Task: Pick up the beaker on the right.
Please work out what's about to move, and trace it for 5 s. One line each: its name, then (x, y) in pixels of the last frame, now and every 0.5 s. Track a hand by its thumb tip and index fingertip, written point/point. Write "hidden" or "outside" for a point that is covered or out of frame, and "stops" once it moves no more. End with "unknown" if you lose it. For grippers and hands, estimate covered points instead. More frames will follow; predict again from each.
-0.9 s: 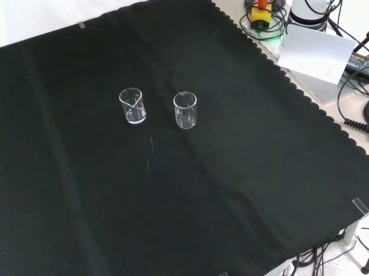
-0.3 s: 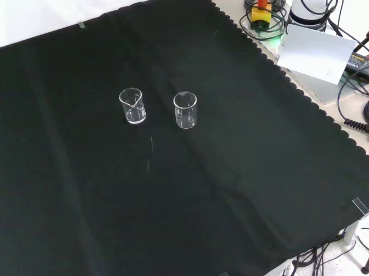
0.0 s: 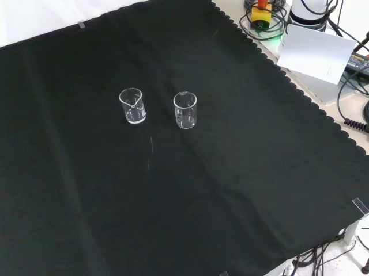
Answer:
white five-fingered robot hand: outside outside (172, 6)/(138, 0) (163, 37)/(125, 29) (154, 52)/(115, 44) (146, 73)/(109, 68) (143, 85)/(107, 81) (143, 91)/(107, 90) (145, 96)/(107, 96) (146, 101)/(107, 103) (149, 103)/(108, 109)

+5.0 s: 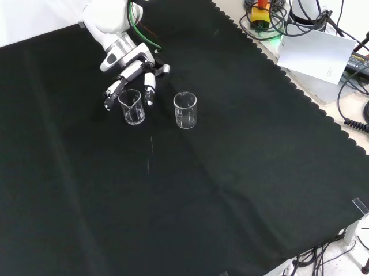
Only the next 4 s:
clear glass beaker: (132, 107) (134, 108) (134, 108) (133, 108) (131, 105) (127, 99) (128, 88) (137, 74) (142, 66)
white five-fingered robot hand: (149, 103)/(108, 109) (150, 104)/(114, 108) (149, 106)/(112, 107) (147, 108)/(110, 107) (143, 107)/(113, 104) (140, 102)/(112, 97) (141, 90)/(111, 85) (152, 76)/(120, 73) (158, 68)/(125, 66)

